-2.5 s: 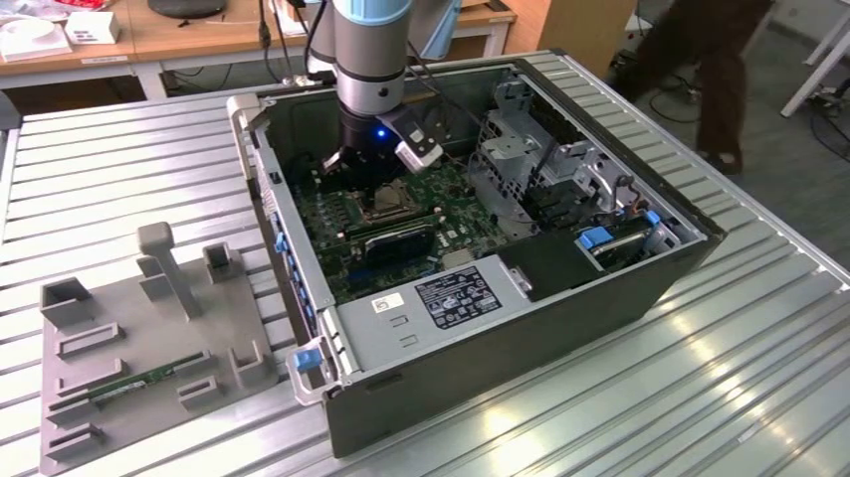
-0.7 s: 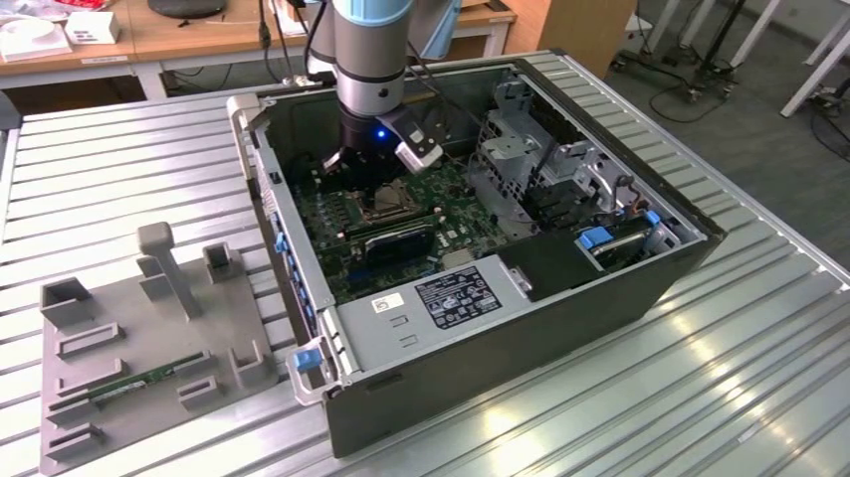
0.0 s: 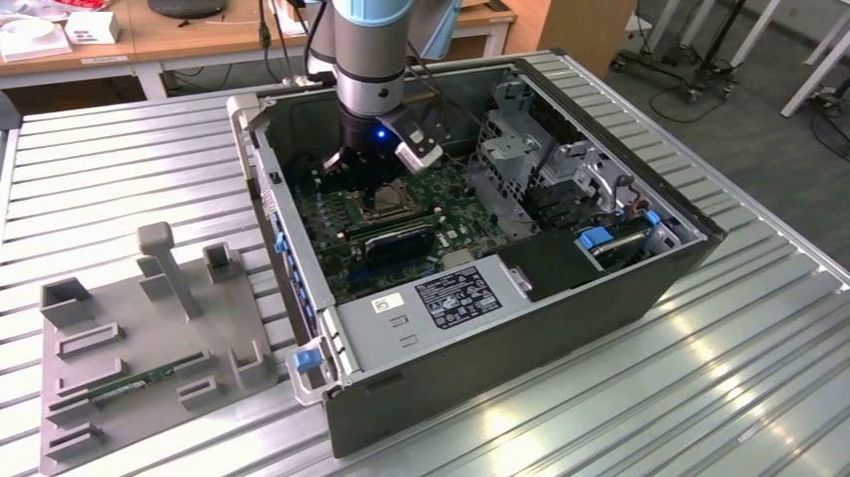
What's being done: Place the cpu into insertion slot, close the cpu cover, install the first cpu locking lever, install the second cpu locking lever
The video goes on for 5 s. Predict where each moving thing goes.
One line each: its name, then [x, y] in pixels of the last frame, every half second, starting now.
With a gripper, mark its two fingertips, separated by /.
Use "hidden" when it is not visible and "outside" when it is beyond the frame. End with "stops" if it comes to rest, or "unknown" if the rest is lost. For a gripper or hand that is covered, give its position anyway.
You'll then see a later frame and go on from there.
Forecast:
gripper: [368, 205]/[368, 205] [369, 203]/[368, 203] [368, 200]/[368, 200] [368, 197]/[368, 197] [369, 193]/[368, 193] [369, 189]/[368, 189] [369, 185]/[368, 185] [369, 185]/[368, 185] [372, 184]/[372, 184] [381, 182]/[381, 182] [385, 181]/[385, 181]

